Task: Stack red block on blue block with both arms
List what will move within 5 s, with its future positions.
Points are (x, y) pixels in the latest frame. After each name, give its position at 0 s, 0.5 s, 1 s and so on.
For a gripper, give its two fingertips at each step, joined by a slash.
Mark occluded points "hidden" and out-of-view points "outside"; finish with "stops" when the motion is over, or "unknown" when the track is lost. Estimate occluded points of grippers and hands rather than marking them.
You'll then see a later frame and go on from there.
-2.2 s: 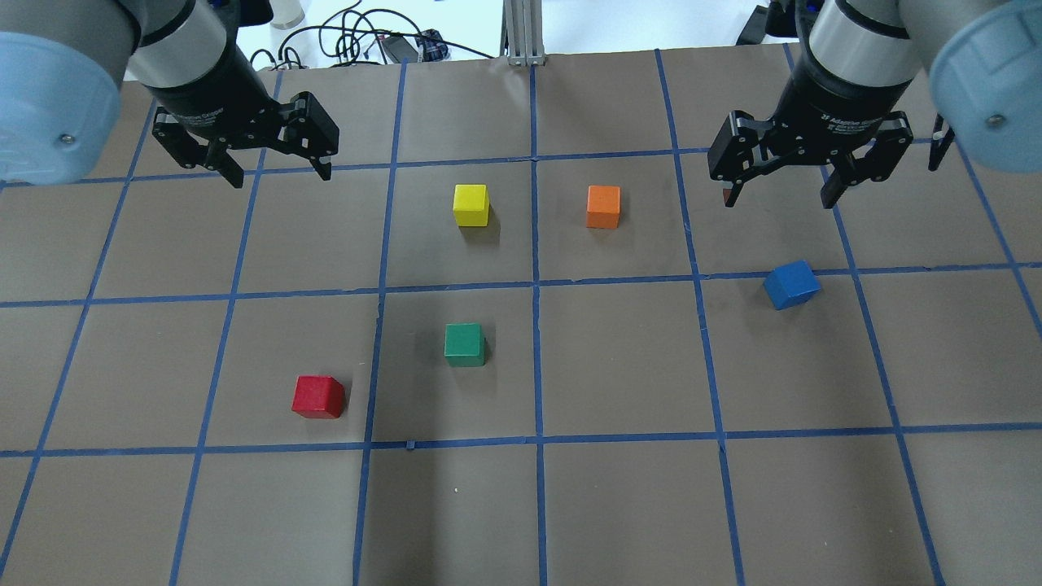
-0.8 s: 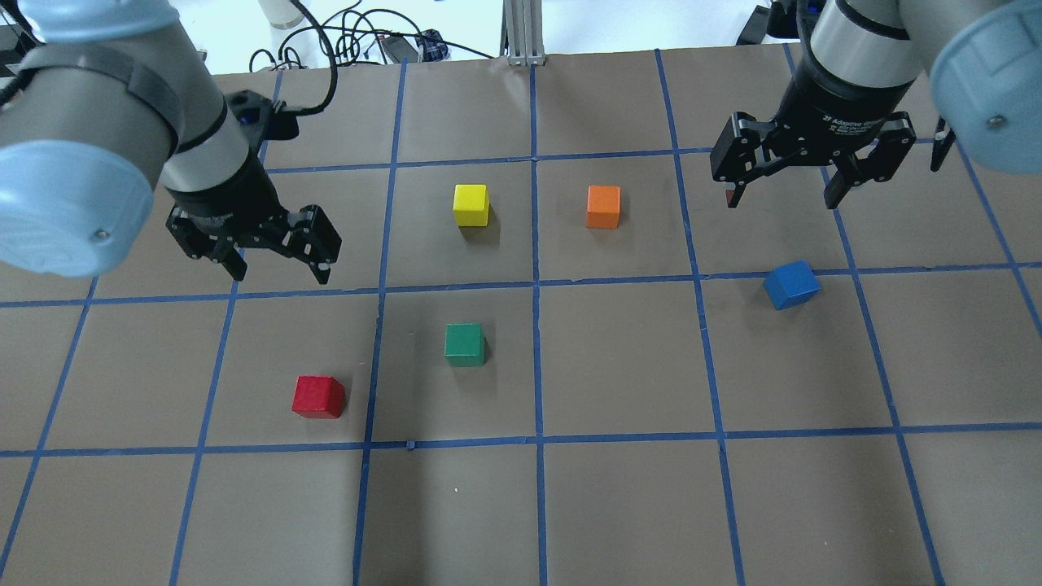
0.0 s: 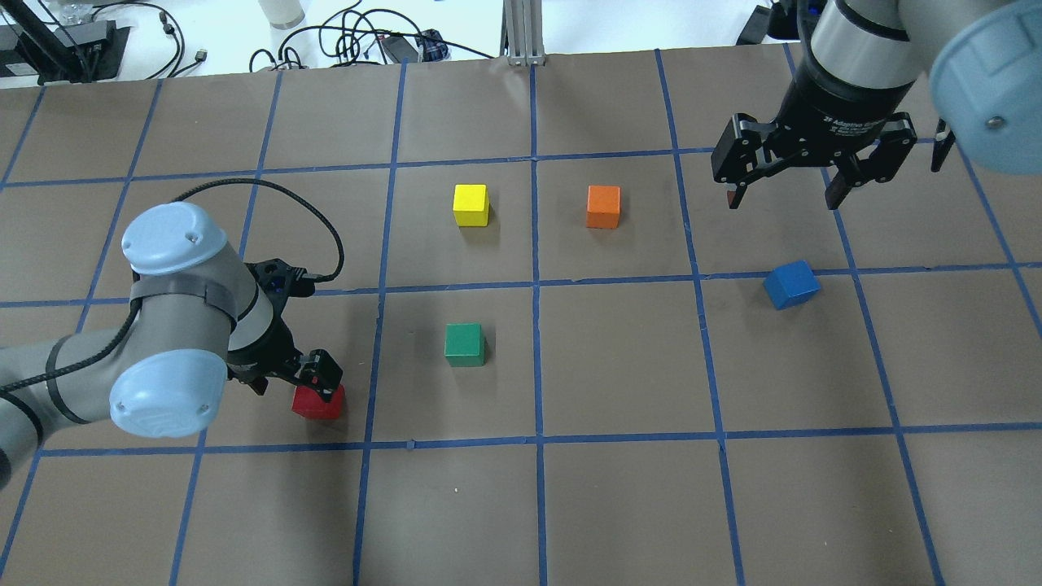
red block: (319, 397) (319, 394) (322, 374) (400, 326) (477, 278) (520, 269) (531, 270) stops
robot's left gripper: (267, 390)/(328, 396) (288, 403)/(344, 408) (304, 376)/(338, 378) (368, 310)/(404, 312) (465, 277)/(500, 278) (509, 269)/(543, 269) (510, 269)/(551, 271) (461, 217)/(520, 218) (302, 177)/(373, 183) (240, 175)/(321, 181) (216, 180)/(297, 183)
robot's right gripper: (735, 202)/(824, 203) (734, 201)/(823, 202) (732, 200)/(821, 201) (733, 199)/(823, 201) (732, 199)/(821, 200) (736, 201)/(826, 202) (739, 202)/(828, 203) (736, 208)/(824, 209) (701, 226)/(779, 230) (606, 214)/(674, 218) (535, 242)/(597, 248)

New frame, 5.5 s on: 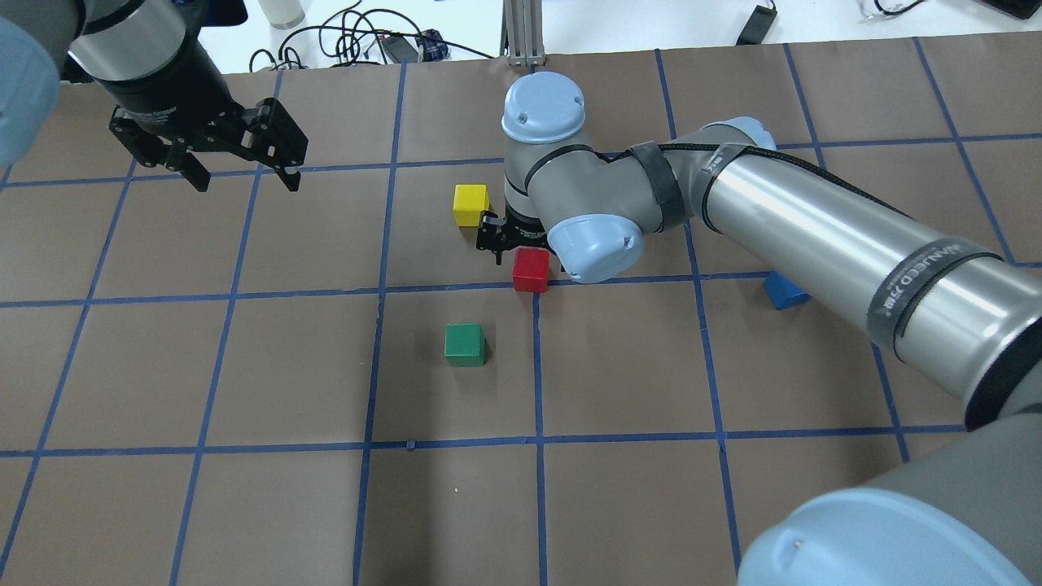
red block: (531, 270) (531, 270) (535, 269) (547, 255) (612, 226) (727, 213) (796, 230) (810, 238) (811, 245) (811, 254) (808, 262)
robot's right gripper: (504, 259)/(562, 266) (503, 270)/(559, 277) (518, 277)/(555, 281) (525, 265)/(559, 269) (590, 230)/(627, 233) (706, 215)/(746, 216) (778, 243)/(816, 239) (791, 251)/(826, 243) (786, 258)/(820, 250) (790, 266)/(825, 258) (788, 275)/(822, 268)

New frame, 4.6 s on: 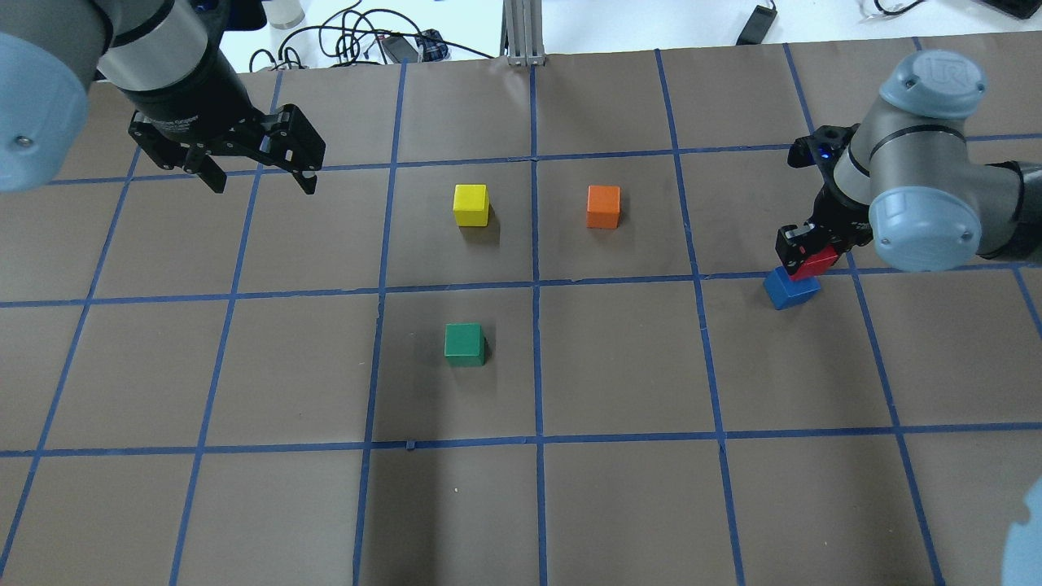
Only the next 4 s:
robot's right gripper: (790, 268)/(825, 260) (787, 276)/(821, 268) (786, 277)/(824, 268) (781, 273)/(840, 261) (804, 229)/(872, 219) (765, 199)/(844, 193) (724, 199)/(806, 192) (732, 211)/(817, 203) (735, 222)/(821, 215)

